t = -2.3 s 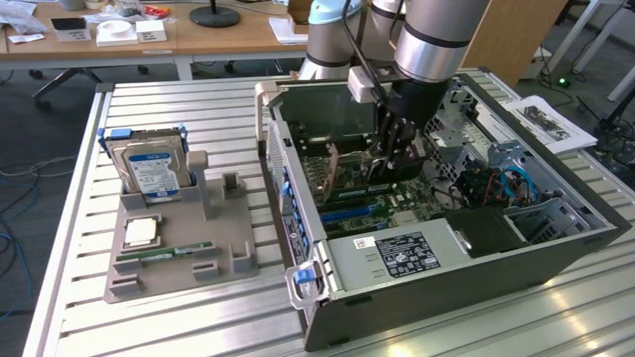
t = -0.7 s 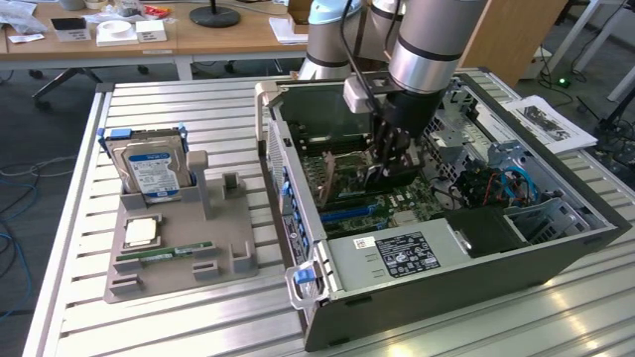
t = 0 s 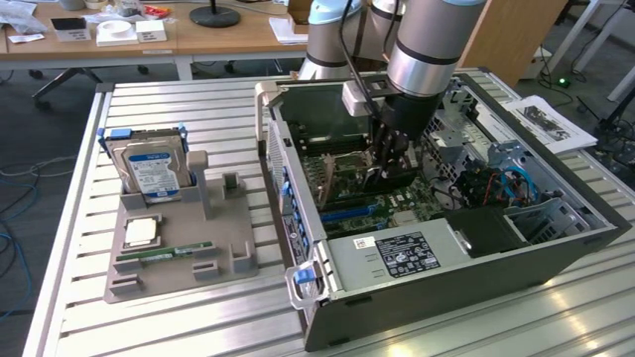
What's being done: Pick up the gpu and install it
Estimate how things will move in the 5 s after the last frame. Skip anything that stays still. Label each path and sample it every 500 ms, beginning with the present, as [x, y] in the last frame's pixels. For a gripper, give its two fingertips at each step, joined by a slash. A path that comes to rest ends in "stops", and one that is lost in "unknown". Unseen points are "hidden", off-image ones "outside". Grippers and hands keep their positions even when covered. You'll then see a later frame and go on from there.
black graphics card: [367, 181] [366, 183] [364, 184] [362, 185] [360, 187] [359, 188] [358, 188] [357, 189] stops
gripper: [376, 175]/[380, 183] [375, 175]/[379, 183] [374, 176]/[378, 184] [372, 178]/[375, 186] [370, 180]/[373, 188] [369, 181]/[372, 189] [368, 181]/[372, 189] [366, 182]/[369, 190] stops

